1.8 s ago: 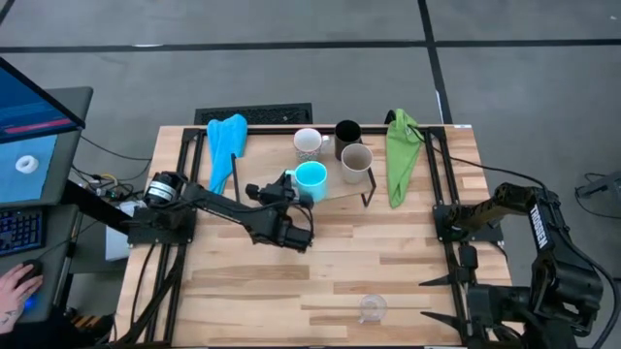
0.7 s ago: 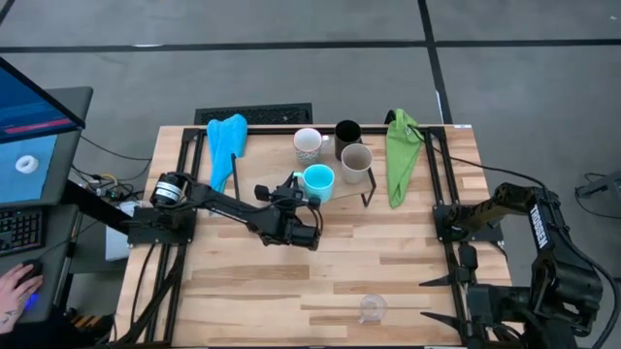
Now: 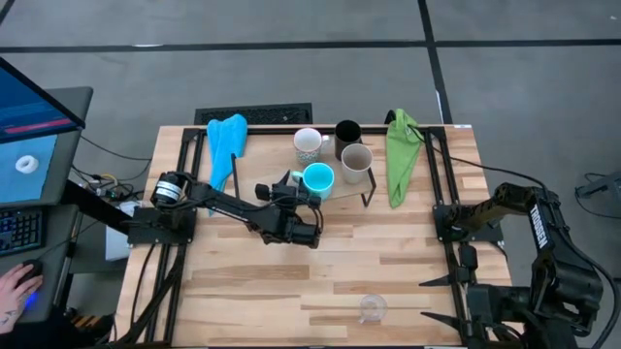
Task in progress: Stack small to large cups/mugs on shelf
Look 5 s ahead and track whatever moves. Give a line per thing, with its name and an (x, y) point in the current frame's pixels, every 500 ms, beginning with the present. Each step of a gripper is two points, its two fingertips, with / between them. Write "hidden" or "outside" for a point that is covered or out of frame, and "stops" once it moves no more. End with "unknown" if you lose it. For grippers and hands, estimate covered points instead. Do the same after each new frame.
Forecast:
clear plastic mug: hidden hidden hidden hidden hidden hidden hidden hidden (340, 285) (295, 322) hidden
robot's left gripper: (291, 170)/(301, 172) (290, 177)/(307, 182) (293, 197)/(308, 206) (297, 256)/(300, 275) (308, 238)/(309, 256) (307, 232)/(306, 247) (305, 238)/(305, 242) (307, 252)/(307, 252) (335, 292)/(335, 292) (275, 336)/(275, 336) outside
robot's right gripper: (421, 313)/(420, 284) (421, 314)/(420, 285) (421, 316)/(420, 287) (422, 321)/(420, 292) (424, 328)/(420, 299) (426, 331)/(422, 302) (426, 331)/(422, 302) (427, 333)/(422, 304) (427, 333)/(422, 304) (421, 327)/(417, 299) (414, 321)/(411, 293)

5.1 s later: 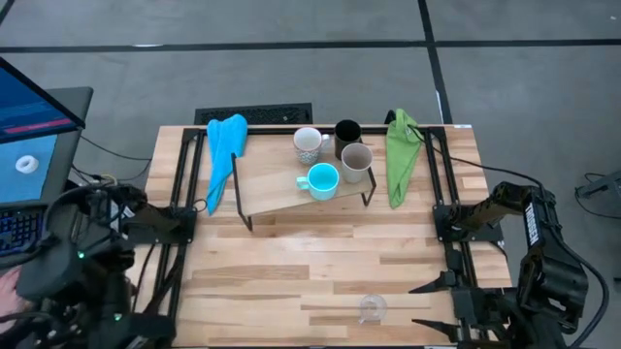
clear plastic mug: hidden (275, 331) (273, 242) (268, 172) (270, 166) (279, 215) (268, 218) hidden hidden hidden hidden
robot's left gripper: outside outside (266, 268)/(266, 268) (272, 194)/(272, 194) (278, 187)/(278, 187) (274, 245)/(274, 245) (267, 206)/(267, 206) (268, 170)/(268, 170) (270, 164)/(270, 164) stops
robot's right gripper: (413, 321)/(410, 292) (412, 321)/(409, 292) (403, 315)/(401, 287) (396, 309)/(395, 282) (396, 308)/(395, 281) (400, 314)/(397, 286) (399, 313)/(397, 286) (399, 309)/(397, 282) (399, 306)/(398, 279) stops

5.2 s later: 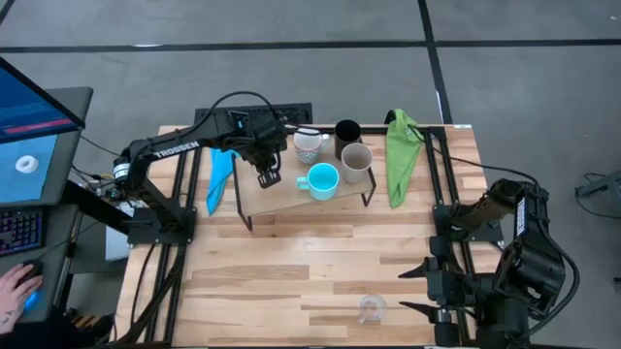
clear plastic mug: (373, 308) (373, 308) (373, 308) (373, 308) (373, 308) (373, 308) hidden hidden hidden hidden (304, 270)
robot's left gripper: (273, 162)/(273, 163) (273, 162)/(273, 164) (272, 159)/(275, 168) (277, 163)/(281, 174) (290, 179)/(291, 193) (282, 240)/(281, 256) (265, 276)/(261, 295) (262, 280)/(258, 299) (262, 280)/(258, 298) (264, 297)/(260, 316) (280, 284)/(282, 299)
robot's right gripper: (400, 303)/(399, 276) (401, 302)/(400, 276) (401, 302)/(400, 276) (401, 304)/(400, 278) (406, 306)/(409, 283) (396, 316)/(406, 298) (374, 300)/(385, 286) (373, 307)/(383, 295) (377, 302)/(378, 301) (345, 283)/(345, 283) (311, 258)/(311, 257)

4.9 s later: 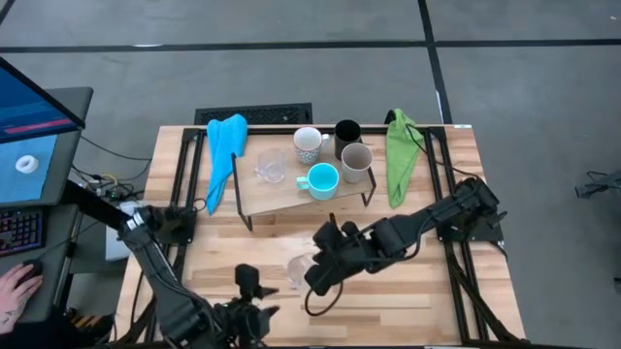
clear plastic mug: (306, 271) (296, 264) (291, 262) (288, 263) (288, 264) (288, 264) hidden hidden hidden (288, 324) (289, 267)
robot's left gripper: (279, 292)/(278, 307) (286, 276)/(289, 291) (288, 272)/(290, 278) (289, 275)/(289, 276) (288, 276)/(288, 277) (286, 279)/(287, 280) (290, 284)/(290, 285) (291, 333)/(291, 335) outside outside (288, 293)/(288, 294)
robot's right gripper: (315, 259)/(315, 259) (303, 252)/(303, 252) (302, 252)/(302, 252) (300, 254)/(300, 253) (299, 255)/(301, 252) (301, 264)/(307, 255) (327, 272)/(330, 260) (381, 289)/(380, 275) (395, 300)/(393, 286) (396, 303)/(394, 290) (385, 289)/(385, 278)

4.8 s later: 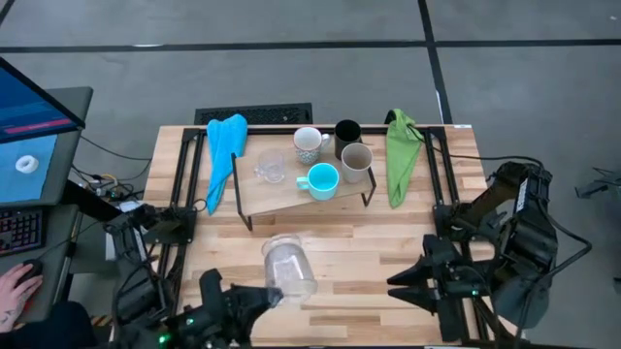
clear plastic mug: (288, 270) (291, 263) (244, 302) (254, 259) (307, 274) (311, 283) (279, 230) (271, 209) (266, 194) (268, 189) (269, 186)
robot's left gripper: (281, 294)/(281, 295) (288, 290)/(288, 291) outside (278, 288)/(278, 288) (334, 325)/(334, 325) (315, 323)/(315, 323) (295, 250)/(295, 250) (300, 222)/(300, 222) (282, 210)/(282, 210) (285, 204)/(285, 204) (285, 201)/(285, 201)

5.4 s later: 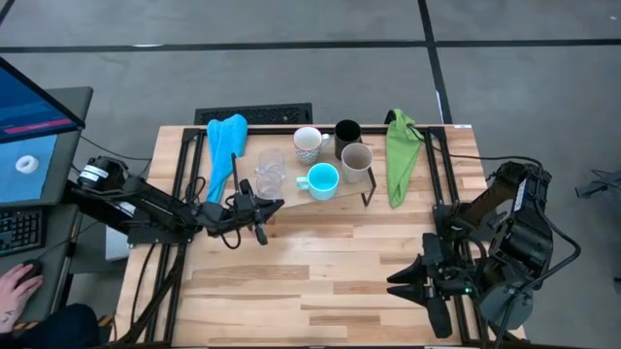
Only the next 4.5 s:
robot's left gripper: (285, 201)/(285, 201) (284, 199)/(286, 204) (283, 195)/(288, 208) (278, 201)/(283, 214) (281, 201)/(288, 214) (283, 205)/(290, 217) (278, 207)/(286, 219) (278, 208)/(286, 220) (271, 206)/(279, 218) (269, 214)/(275, 227)

